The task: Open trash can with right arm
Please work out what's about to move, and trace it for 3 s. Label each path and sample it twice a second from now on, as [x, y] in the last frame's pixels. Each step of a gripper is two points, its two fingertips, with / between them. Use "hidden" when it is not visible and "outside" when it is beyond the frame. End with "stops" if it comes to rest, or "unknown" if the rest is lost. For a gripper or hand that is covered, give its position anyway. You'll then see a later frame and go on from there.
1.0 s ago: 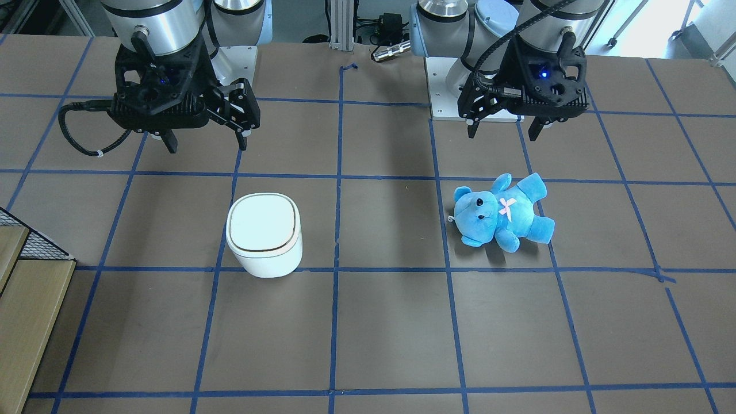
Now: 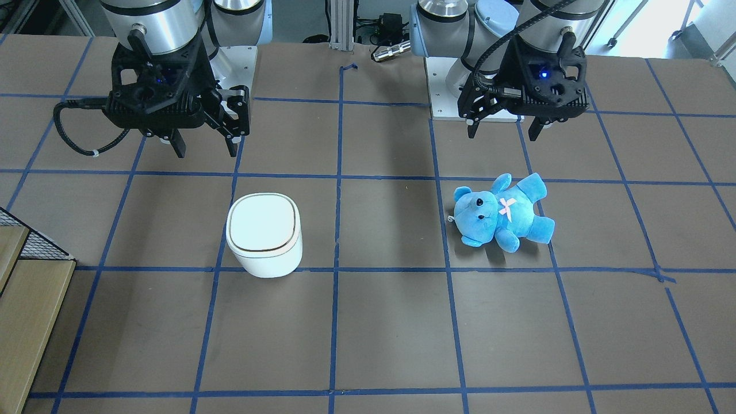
white trash can lid: [262, 222] [262, 222] [262, 222] [262, 222] [267, 218] [271, 214] [274, 212]
robot's right gripper: [235, 150]/[179, 150] [216, 160]/[211, 160] [234, 199]/[234, 199] [251, 220]/[251, 220] [252, 223]/[252, 223] [248, 218]/[245, 218] [247, 169]/[203, 169]

